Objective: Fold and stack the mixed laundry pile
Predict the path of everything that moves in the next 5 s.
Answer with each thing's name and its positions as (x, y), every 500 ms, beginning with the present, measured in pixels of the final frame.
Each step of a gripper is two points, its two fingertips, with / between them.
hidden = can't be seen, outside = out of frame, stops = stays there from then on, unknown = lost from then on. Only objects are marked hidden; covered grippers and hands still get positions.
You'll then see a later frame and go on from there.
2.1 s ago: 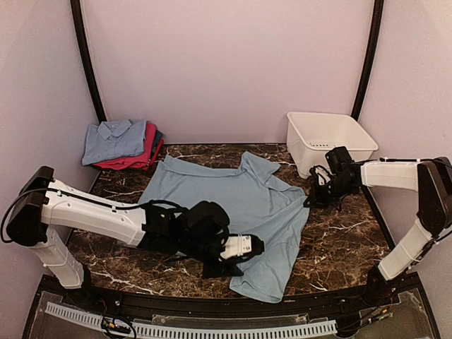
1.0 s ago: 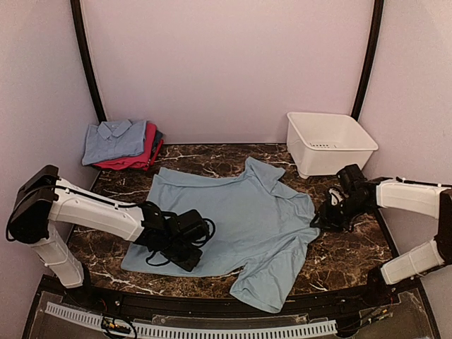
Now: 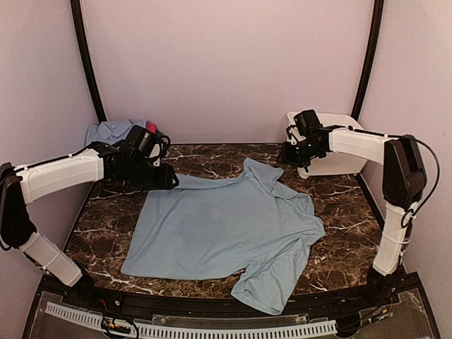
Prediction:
light blue T-shirt: (228, 230) (228, 230) (228, 230) (229, 227) (230, 224) (230, 224) (230, 224) (229, 223) (229, 220) (228, 217) (227, 222)
robot's left gripper: (164, 184)/(177, 183) (159, 176)/(172, 175) (159, 174)/(173, 173) (156, 176)/(168, 176) (161, 168)/(170, 169) (159, 166)/(169, 168) (155, 169)/(166, 172) (161, 169)/(162, 169) (158, 158)/(159, 158) (159, 161)/(160, 161) (152, 164)/(153, 164)
robot's right gripper: (278, 161)/(287, 163) (275, 169)/(283, 170) (277, 174)/(281, 173) (278, 158)/(278, 158) (279, 135)/(279, 135) (280, 140)/(280, 140) (280, 139)/(280, 139) (280, 139)/(281, 139) (280, 137)/(281, 137) (278, 132)/(279, 132) (280, 148)/(281, 148)

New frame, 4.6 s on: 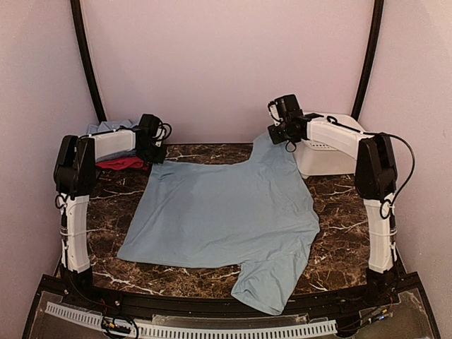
light blue T-shirt: (228, 216) (227, 224) (227, 230) stops
robot's left gripper: (158, 159)/(159, 159) (148, 169)/(149, 169) (142, 187)/(143, 187) (143, 196)/(144, 196) (140, 196)/(145, 200) (134, 162)/(147, 171) (146, 156)/(160, 163) (144, 153)/(158, 161) (143, 152)/(158, 159) (146, 157)/(161, 163) (162, 165)/(177, 171)
robot's right gripper: (278, 133)/(278, 133) (283, 154)/(284, 154) (290, 183)/(291, 182) (279, 205)/(280, 204) (281, 215)/(281, 215) (270, 228)/(287, 217) (265, 208)/(278, 205) (260, 208)/(270, 206) (248, 209)/(248, 209) (240, 223)/(252, 217) (290, 186)/(299, 186)

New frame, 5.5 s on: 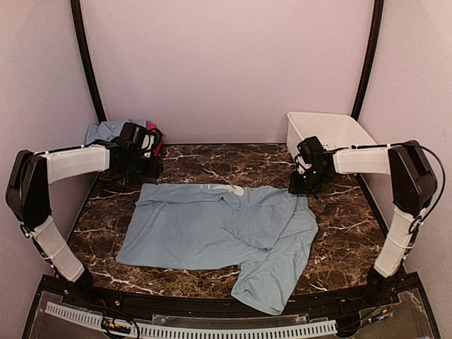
light blue T-shirt: (227, 232) (227, 232) (227, 232) (225, 232) (220, 229) stops
robot's left gripper: (146, 168)/(162, 170) (133, 184)/(145, 183) (140, 184)/(149, 183) (146, 186)/(148, 186) (131, 185)/(132, 185) (121, 179)/(131, 177) (120, 191)/(130, 187) (123, 193)/(132, 189) (126, 196)/(134, 192) (126, 200)/(134, 196) (128, 202)/(137, 198)
robot's right gripper: (290, 190)/(301, 191) (296, 191)/(297, 191) (299, 191)/(300, 191) (302, 191)/(303, 191) (300, 182)/(300, 182) (293, 177)/(307, 175) (243, 178)/(254, 174) (225, 198)/(233, 192) (235, 202)/(239, 198) (241, 198)/(242, 198) (241, 214)/(251, 204)

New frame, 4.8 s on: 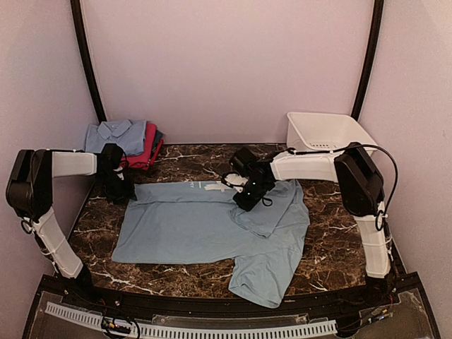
light blue T-shirt: (219, 227) (219, 227) (220, 225) (221, 218) (222, 215) (222, 215) (222, 215) (222, 215) stops
robot's left gripper: (128, 203)/(137, 199) (140, 197)/(151, 194) (151, 208)/(160, 206) (156, 190)/(166, 188) (131, 210)/(141, 205) (127, 221)/(136, 213) (126, 223)/(135, 216) (120, 231)/(127, 226) (116, 242)/(122, 237) (122, 238)/(122, 237) (119, 226)/(120, 226)
robot's right gripper: (241, 208)/(245, 204) (248, 208)/(259, 199) (267, 215)/(279, 211) (268, 194)/(280, 191) (293, 231)/(304, 233) (287, 251)/(297, 254) (283, 257)/(289, 259) (288, 249)/(289, 249) (291, 248)/(292, 248) (295, 247)/(296, 247) (297, 242)/(298, 242)

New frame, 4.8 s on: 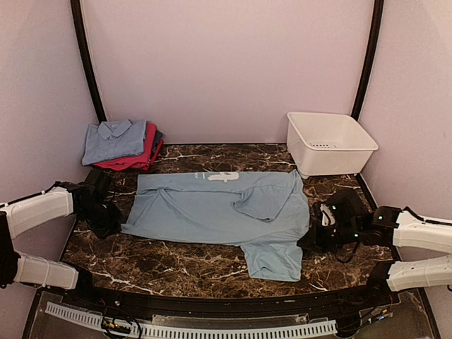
light blue T-shirt: (225, 214) (223, 209) (222, 205) (220, 202) (220, 200) stops
robot's left gripper: (119, 230)/(120, 230) (120, 218)/(120, 218) (122, 213)/(123, 213) (124, 205)/(124, 204) (125, 200)/(125, 199) (127, 201)/(127, 201) (129, 197)/(129, 197) (130, 195)/(130, 195) (127, 195)/(135, 189) (117, 194)/(131, 184) (119, 213)/(133, 204)
robot's right gripper: (298, 243)/(299, 244) (294, 227)/(294, 227) (290, 206)/(291, 206) (289, 195)/(290, 195) (288, 191)/(289, 191) (285, 189)/(286, 189) (285, 187)/(286, 187) (284, 184)/(285, 184) (283, 183)/(292, 183) (294, 191)/(305, 192) (296, 208)/(306, 208)

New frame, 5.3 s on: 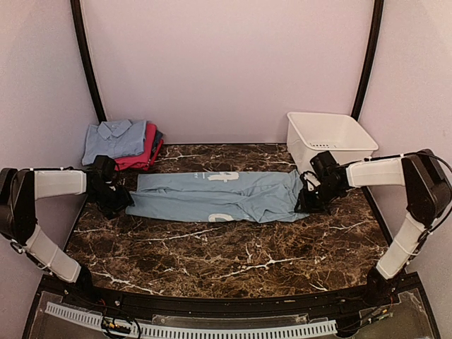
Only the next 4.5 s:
light blue T-shirt: (219, 197) (219, 197) (221, 205) (222, 207) stops
robot's left gripper: (119, 214)/(133, 204) (127, 216)/(128, 215) (123, 221)/(123, 220) (116, 214)/(128, 206) (128, 201)/(138, 195) (130, 206)/(140, 201) (130, 204)/(139, 200) (135, 204)/(135, 203) stops
robot's right gripper: (295, 210)/(304, 210) (301, 214)/(302, 214) (309, 225)/(310, 225) (307, 217)/(317, 219) (294, 196)/(302, 197) (288, 198)/(294, 198) (289, 202)/(291, 202) (291, 200)/(291, 200) (294, 194)/(294, 194) (287, 200)/(295, 201)

